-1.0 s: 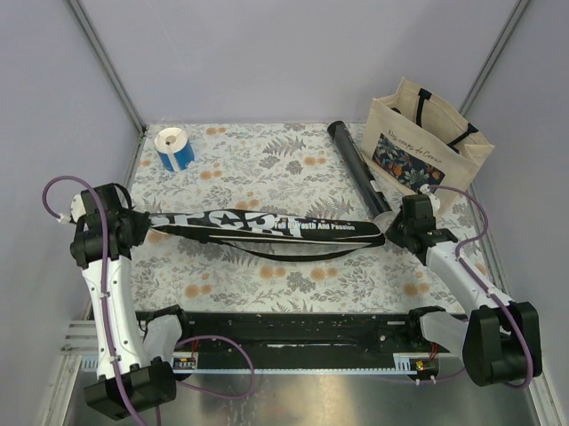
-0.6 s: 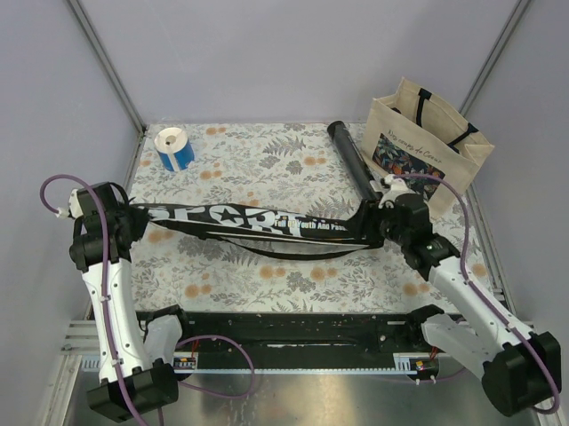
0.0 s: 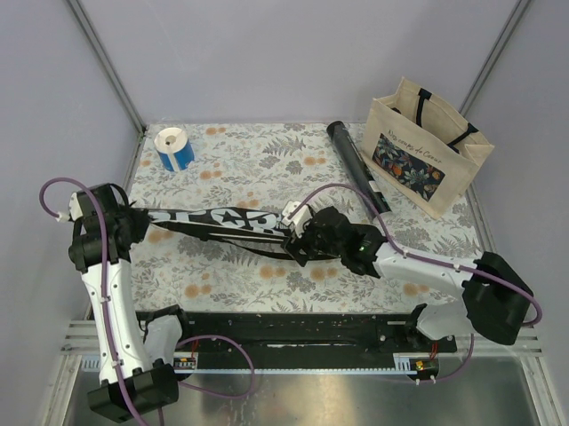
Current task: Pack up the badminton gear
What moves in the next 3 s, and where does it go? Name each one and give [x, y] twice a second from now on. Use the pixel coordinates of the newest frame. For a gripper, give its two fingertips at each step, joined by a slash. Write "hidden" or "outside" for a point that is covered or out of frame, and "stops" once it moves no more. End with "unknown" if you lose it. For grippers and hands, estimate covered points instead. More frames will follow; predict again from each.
black SPORT racket bag: [256, 226] [243, 217] [251, 202] [275, 196] [269, 209] stops
robot's left gripper: [149, 218]/[149, 217] [147, 200]/[153, 176] [154, 194]/[168, 169] [187, 223]/[205, 206] [209, 223]/[229, 218] [221, 220]/[237, 223] [222, 222]/[238, 225]
robot's right gripper: [287, 249]/[300, 227] [283, 235]/[283, 235] [285, 213]/[285, 213] [284, 210]/[286, 210] [301, 205]/[325, 204] [349, 231]/[375, 227] [371, 235]/[399, 235]

